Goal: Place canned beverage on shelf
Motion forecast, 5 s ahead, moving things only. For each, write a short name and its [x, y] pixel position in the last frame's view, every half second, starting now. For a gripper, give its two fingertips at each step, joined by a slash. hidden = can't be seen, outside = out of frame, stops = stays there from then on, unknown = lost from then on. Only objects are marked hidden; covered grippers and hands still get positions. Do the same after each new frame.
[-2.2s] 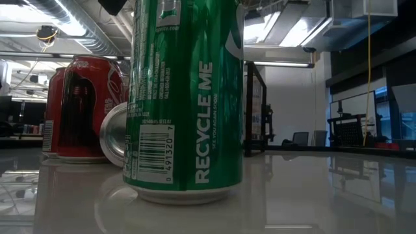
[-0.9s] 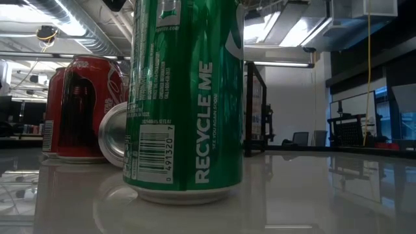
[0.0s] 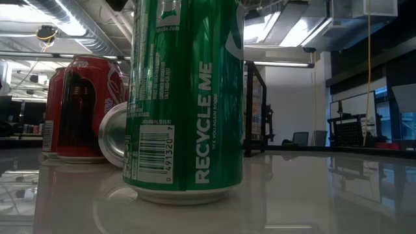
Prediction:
left gripper: outside outside outside outside outside outside outside outside outside [285, 21]/[281, 10] [286, 34]/[289, 27]

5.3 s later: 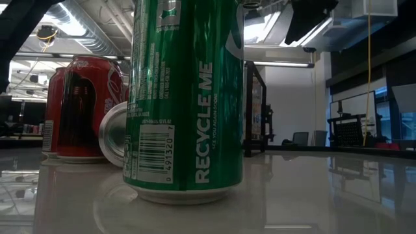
left gripper: [287, 44]/[294, 40] [287, 44]/[294, 40] [287, 44]/[294, 40] [287, 44]/[294, 40] [287, 44]/[294, 40] [284, 41]/[292, 42] [275, 26]/[281, 37] [233, 31]/[250, 43] [172, 56]/[210, 59] [122, 79]/[179, 75] [123, 92]/[181, 89]

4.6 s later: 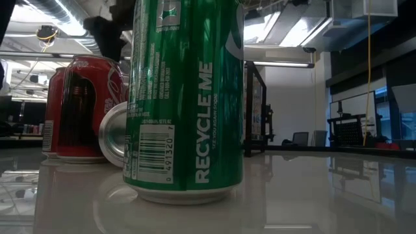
silver-bottomed beverage can: [135, 135] [135, 135] [135, 135] [140, 135] [146, 135] hidden hidden hidden [142, 135] [133, 135] [133, 135]
left gripper: [122, 82]/[179, 78] [123, 94]/[181, 91] [125, 106]/[183, 103] [129, 111]/[185, 108] [141, 110]/[192, 109] [150, 107]/[198, 107] [150, 107]/[198, 107] [150, 109]/[198, 109] [150, 112]/[199, 112] [156, 119]/[202, 119] [153, 124]/[202, 124]
right gripper: outside outside outside [319, 33]/[349, 4] [324, 60]/[355, 22] stops

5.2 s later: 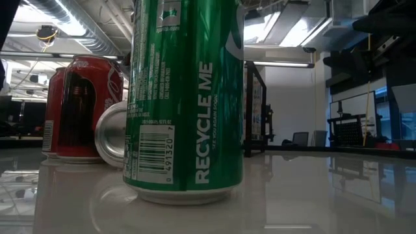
right gripper: [323, 60]/[353, 25] [324, 64]/[354, 31] [324, 64]/[354, 31] [316, 54]/[341, 22] [309, 52]/[330, 24] [305, 60]/[325, 35] [308, 62]/[329, 37] [309, 62]/[330, 38] [309, 62]/[330, 38] [309, 64]/[331, 40] [309, 65]/[331, 42]

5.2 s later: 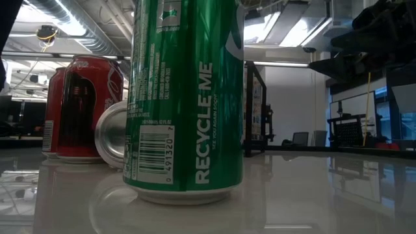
left gripper: [153, 124]/[202, 124] [152, 122]/[200, 122] [150, 121]/[199, 121] [150, 120]/[198, 120] [151, 120]/[199, 120] [148, 120]/[198, 120] [145, 120]/[195, 120] [144, 120]/[195, 120] [150, 120]/[199, 120] stops

